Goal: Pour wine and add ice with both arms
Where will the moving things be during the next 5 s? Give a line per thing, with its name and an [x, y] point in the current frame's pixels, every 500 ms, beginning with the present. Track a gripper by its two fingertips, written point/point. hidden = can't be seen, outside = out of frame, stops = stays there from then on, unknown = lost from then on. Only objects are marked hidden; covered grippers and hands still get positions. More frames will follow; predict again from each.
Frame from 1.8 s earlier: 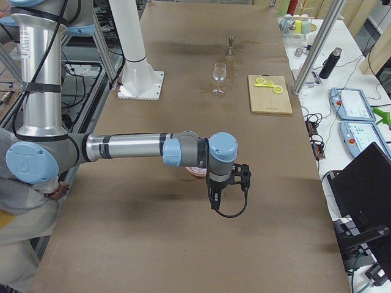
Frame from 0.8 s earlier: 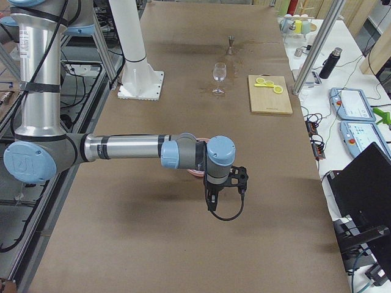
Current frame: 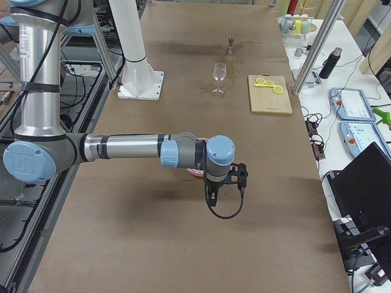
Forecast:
robot's left gripper: outside outside outside [229, 3]/[224, 8] [231, 17]/[225, 21] [229, 23]/[223, 27] [228, 29]/[222, 34] [228, 35]/[222, 40] [230, 38]/[225, 43] [230, 40]/[225, 47] [231, 43]/[226, 49]
robot's right gripper: [213, 180]/[211, 201] [214, 172]/[214, 194] [216, 171]/[217, 193] stops

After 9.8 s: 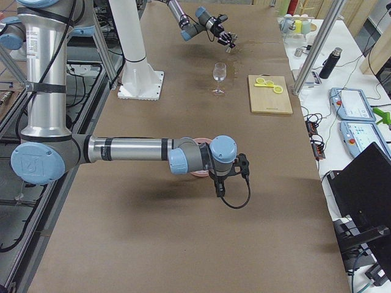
steel jigger: [232, 43] [228, 47] [224, 51] [219, 55] [222, 54] [225, 53] [228, 52] stops
robot's left gripper: [233, 46]/[231, 47] [227, 51]/[225, 52] [222, 57]/[220, 60] [223, 59]/[221, 62] [226, 57]/[224, 60] [231, 55]/[229, 58] [233, 55]/[231, 58] stops

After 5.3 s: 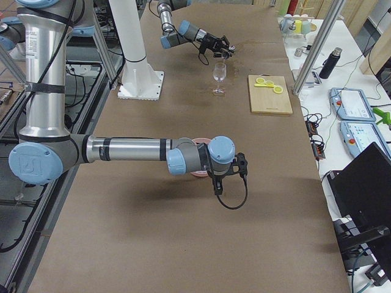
steel jigger: [229, 52] [227, 51] [226, 50] [230, 44] [233, 38] [237, 32] [241, 25] [241, 26] [240, 29] stops
robot's left gripper: [233, 53]/[231, 56] [231, 51]/[230, 54] [230, 51]/[228, 54] [228, 47]/[227, 50] [234, 39]/[232, 43] [243, 33]/[242, 36] [245, 25]/[244, 28] [243, 26]/[243, 28] [238, 30]/[238, 31] stops
robot's right gripper: [214, 170]/[217, 190] [214, 170]/[217, 190] [214, 171]/[216, 191] [214, 172]/[216, 193] [215, 171]/[217, 191] [216, 168]/[220, 188] [220, 168]/[224, 188] [226, 164]/[232, 184] stops

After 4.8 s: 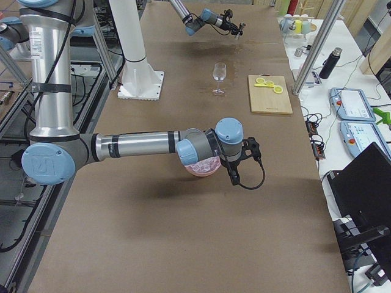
robot's left gripper: [240, 31]/[240, 33] [241, 30]/[241, 32] [241, 31]/[241, 32] [243, 30]/[243, 32] [243, 29]/[243, 33] [244, 26]/[245, 31] [247, 18]/[247, 23] [242, 7]/[242, 11] outside/[232, 0] outside outside
robot's right gripper: [228, 163]/[234, 182] [228, 163]/[234, 182] [227, 164]/[234, 183] [227, 164]/[234, 183] [227, 164]/[234, 183] [227, 164]/[234, 183] [229, 163]/[235, 182] [234, 159]/[241, 177] [237, 152]/[244, 169] [227, 139]/[232, 155] [202, 142]/[208, 157]

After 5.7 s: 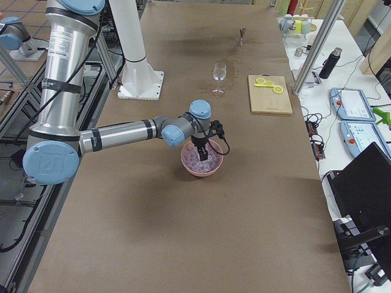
clear ice cube: [203, 161] [203, 160] [203, 159] [205, 151] [210, 122] [216, 94] [217, 67] [218, 65] [220, 66] [220, 71] [219, 76]
robot's right gripper: [197, 148]/[202, 161] [197, 149]/[202, 160] [198, 151]/[202, 161] [200, 151]/[201, 156] [207, 126]/[209, 130] [213, 85]/[214, 89] [216, 64]/[216, 68] [219, 61]/[219, 65] [220, 57]/[221, 68] [226, 74]/[227, 87] [233, 123]/[239, 138]

